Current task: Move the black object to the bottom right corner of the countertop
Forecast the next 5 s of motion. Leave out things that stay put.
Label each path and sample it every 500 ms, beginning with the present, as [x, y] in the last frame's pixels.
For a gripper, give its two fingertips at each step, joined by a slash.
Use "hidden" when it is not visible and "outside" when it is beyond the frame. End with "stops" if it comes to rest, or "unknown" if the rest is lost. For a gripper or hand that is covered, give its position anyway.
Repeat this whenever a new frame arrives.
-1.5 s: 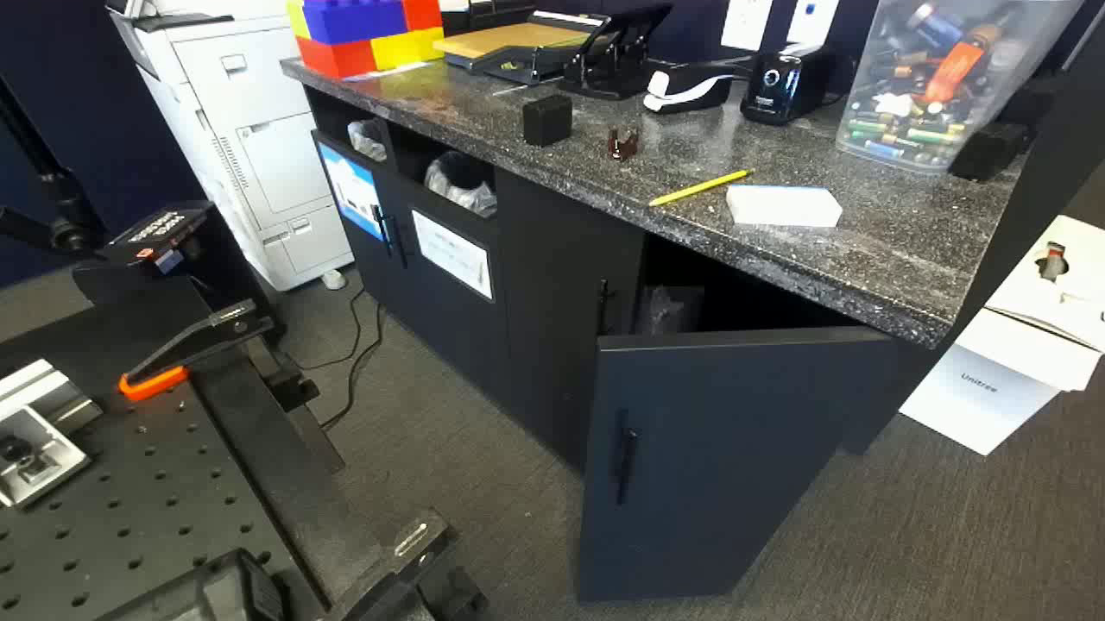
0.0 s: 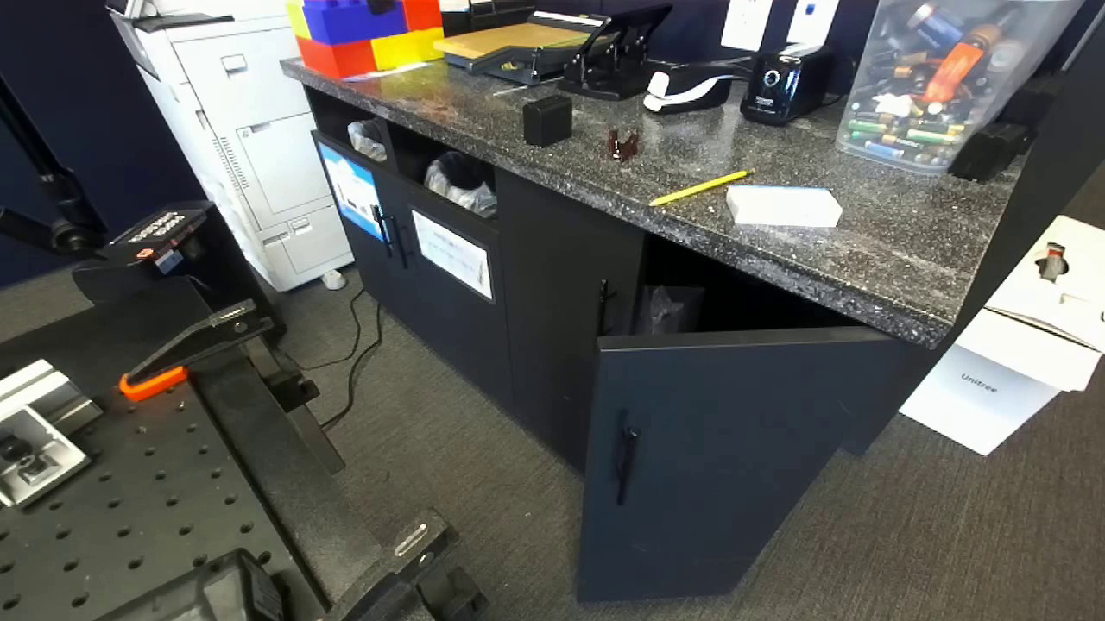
small black box: [547, 119] [547, 119] [547, 119] [547, 119] [547, 119] [547, 119] [548, 117] [569, 83] [643, 40] [763, 97] [882, 154]
black robot gripper: outside [510, 68]/[589, 57] [528, 79]/[592, 72] [520, 87]/[570, 94] [520, 106]/[561, 112] [520, 125]/[552, 130] [523, 129]/[551, 134] [547, 97]/[578, 102] [623, 53]/[663, 59] [738, 108]/[787, 120] [852, 164]/[911, 180]

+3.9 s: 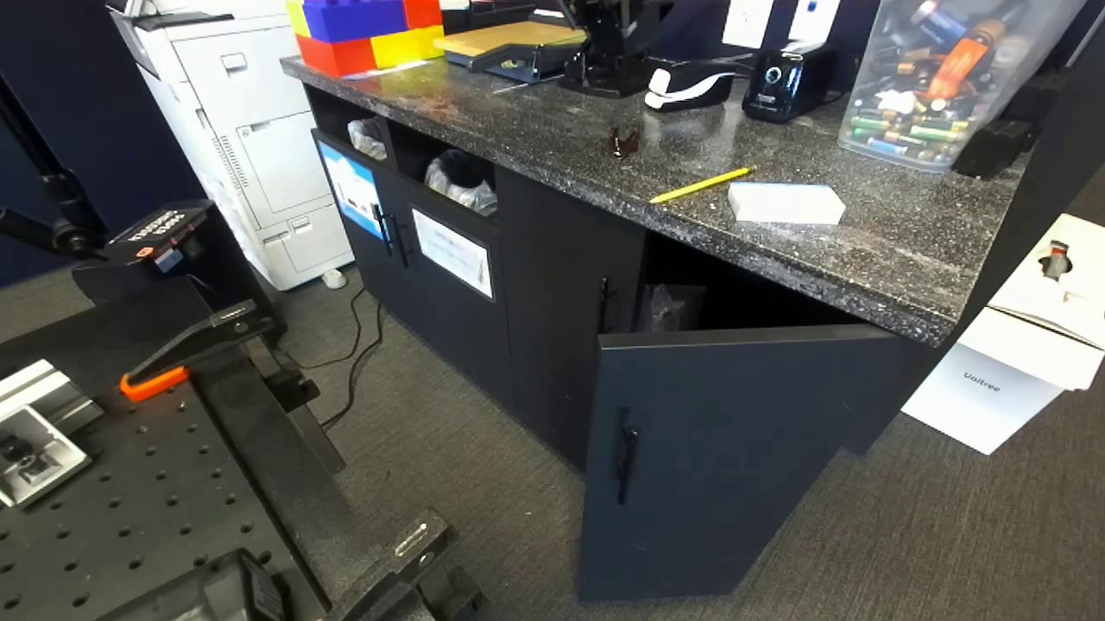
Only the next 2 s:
small black box: [611, 24] [731, 81] [850, 139] [935, 192] [878, 228]
black robot gripper: [592, 38]/[630, 43] [707, 93]/[754, 103] [822, 149]/[878, 164] [903, 200]/[965, 219] [851, 234]/[904, 253]

